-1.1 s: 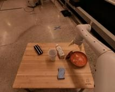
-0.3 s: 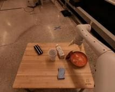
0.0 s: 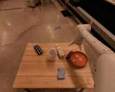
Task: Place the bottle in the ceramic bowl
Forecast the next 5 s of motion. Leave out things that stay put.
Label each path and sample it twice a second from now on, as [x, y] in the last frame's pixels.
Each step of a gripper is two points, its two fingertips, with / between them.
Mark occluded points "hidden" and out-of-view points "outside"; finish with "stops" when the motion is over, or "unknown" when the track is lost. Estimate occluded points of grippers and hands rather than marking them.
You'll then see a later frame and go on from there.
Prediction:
white plastic bottle: [60, 52] [60, 52] [60, 52] [60, 52] [60, 52] [60, 52] [60, 51] [60, 51] [61, 50] [66, 47] [74, 50]
robot's right gripper: [79, 50]/[68, 46] [79, 50]/[68, 46] [78, 50]/[68, 46] [74, 50]/[63, 48] [68, 50]/[57, 49] [64, 50]/[54, 50] [63, 52]/[55, 52] [60, 53]/[57, 53] [59, 50]/[59, 51] [65, 48]/[64, 48] [73, 51]/[72, 51]

